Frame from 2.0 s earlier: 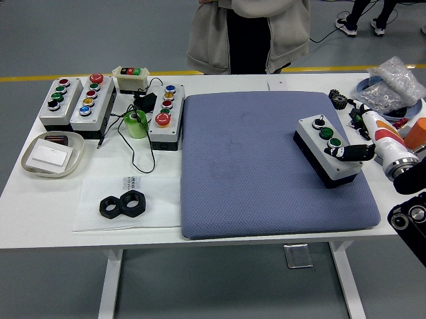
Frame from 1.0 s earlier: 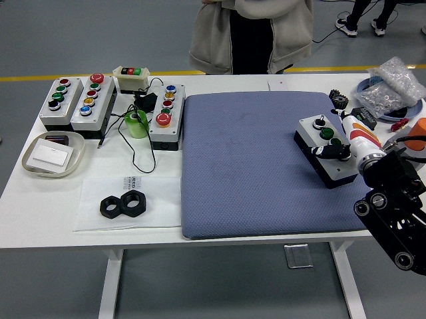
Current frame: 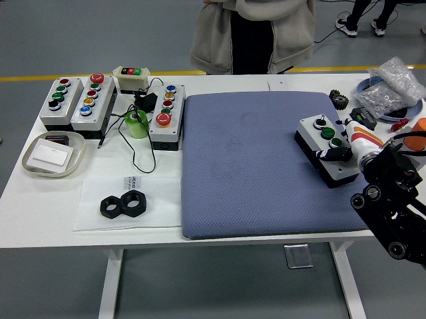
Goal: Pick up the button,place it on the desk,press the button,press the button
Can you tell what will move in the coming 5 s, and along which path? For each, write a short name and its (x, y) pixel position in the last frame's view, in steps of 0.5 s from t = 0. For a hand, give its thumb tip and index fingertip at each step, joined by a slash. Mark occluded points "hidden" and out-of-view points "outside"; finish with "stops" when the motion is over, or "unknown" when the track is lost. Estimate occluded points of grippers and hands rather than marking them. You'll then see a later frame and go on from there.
grey four-button control box: (328, 151) (327, 152) (325, 153) (320, 156) (311, 163) (305, 170) (302, 174) stops
white and orange robot hand: (311, 155)/(336, 122) (311, 157)/(334, 126) (314, 162)/(331, 128) (314, 170)/(322, 133) (311, 178)/(306, 139) (309, 187)/(293, 147) (309, 190)/(288, 151) (313, 192)/(288, 152) (317, 193)/(286, 150) (311, 183)/(286, 136) (321, 130)/(326, 70)

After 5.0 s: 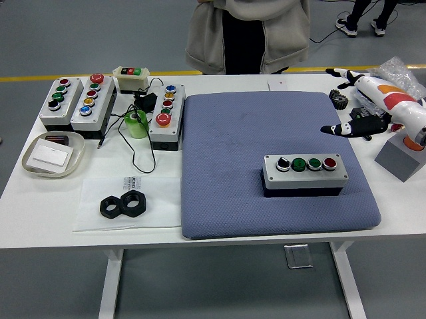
white and orange robot hand: (321, 130)/(326, 70) (344, 122)/(349, 89) (338, 151)/(339, 137) (328, 173)/(330, 160) (326, 177)/(329, 163) (325, 181)/(329, 167) (326, 176)/(330, 163) (324, 166)/(326, 154) (313, 170)/(316, 157) (309, 177)/(313, 163) (311, 174)/(315, 157)

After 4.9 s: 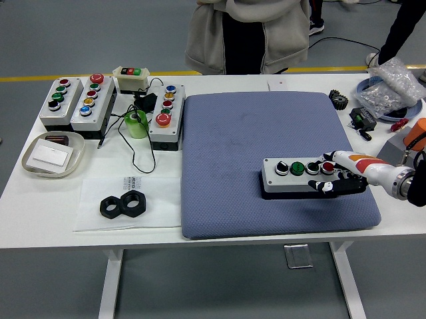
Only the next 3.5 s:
grey four-button control box: (304, 177) (305, 175) (305, 175) (305, 175) (305, 175) (305, 175) (305, 175) (313, 151)
white and orange robot hand: (308, 183)/(313, 166) (322, 138)/(324, 122) (373, 66)/(387, 35) outside outside (412, 106)/(420, 84) (413, 107)/(420, 85) (419, 102)/(421, 90)
human hand: outside outside outside outside outside (275, 85)/(282, 105) (276, 166)/(282, 187) (305, 116)/(288, 140)

